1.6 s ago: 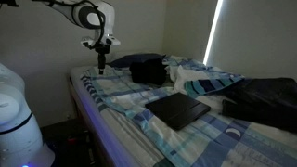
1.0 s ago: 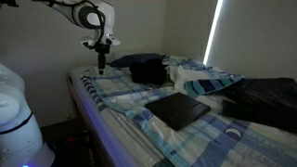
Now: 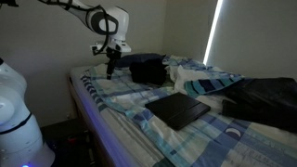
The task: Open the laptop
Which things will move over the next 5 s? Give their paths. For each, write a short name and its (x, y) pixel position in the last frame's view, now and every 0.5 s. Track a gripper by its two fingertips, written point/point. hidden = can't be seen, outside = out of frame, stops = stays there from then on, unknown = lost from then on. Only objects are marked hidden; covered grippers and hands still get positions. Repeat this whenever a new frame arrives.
gripper: (109, 79)/(111, 73) (121, 79)/(123, 72) (134, 80)/(134, 72) (145, 82)/(146, 74) (147, 82)/(148, 74) (153, 85)/(155, 77) (172, 91)/(174, 82) (184, 98)/(185, 89) (192, 103)/(190, 92) (195, 111)/(191, 98) (198, 116)/(193, 102)

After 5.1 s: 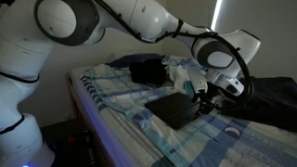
gripper: (197, 115)/(193, 103) (195, 114)/(194, 110) (193, 118)/(193, 114) (193, 118)/(193, 117) (193, 115)/(193, 115) (195, 113)/(195, 113) (196, 115)/(196, 115) (197, 115)/(197, 115) (196, 117)/(196, 117) (198, 116)/(198, 116) (199, 116)/(199, 115)

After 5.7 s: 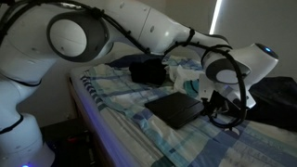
gripper: (203, 116)/(203, 115) (201, 117)/(201, 116) (201, 117)/(201, 116) (199, 112)/(199, 112) (200, 108)/(200, 108) (204, 110)/(204, 110) (203, 113)/(203, 113) (202, 117)/(202, 117) (202, 117)/(202, 116) (201, 115)/(201, 115) (201, 113)/(201, 113)

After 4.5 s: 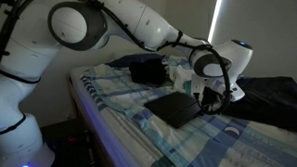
black laptop with tan-lined cover: (177, 109) (176, 109) (176, 108) (176, 108) (175, 106) (173, 104) (173, 103) (173, 102) (173, 101) (172, 99) (171, 97)
gripper: (201, 115)/(201, 115) (201, 113)/(201, 112) (201, 110)/(201, 109) (201, 103)/(201, 103) (198, 95)/(198, 95) (192, 89)/(192, 88) (187, 85)/(187, 84) (187, 84)/(187, 84) (187, 82)/(187, 82) (184, 77)/(184, 77) (177, 74)/(177, 74)

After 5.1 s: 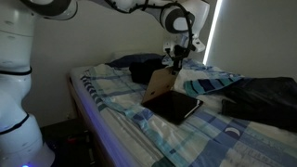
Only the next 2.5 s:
black laptop with tan-lined cover: (171, 96) (169, 95) (165, 93) (164, 94) stops
gripper: (174, 75)/(174, 75) (166, 72)/(166, 72) (158, 73)/(158, 73) (153, 72)/(153, 72) (155, 70)/(155, 68) (155, 69)/(155, 66)

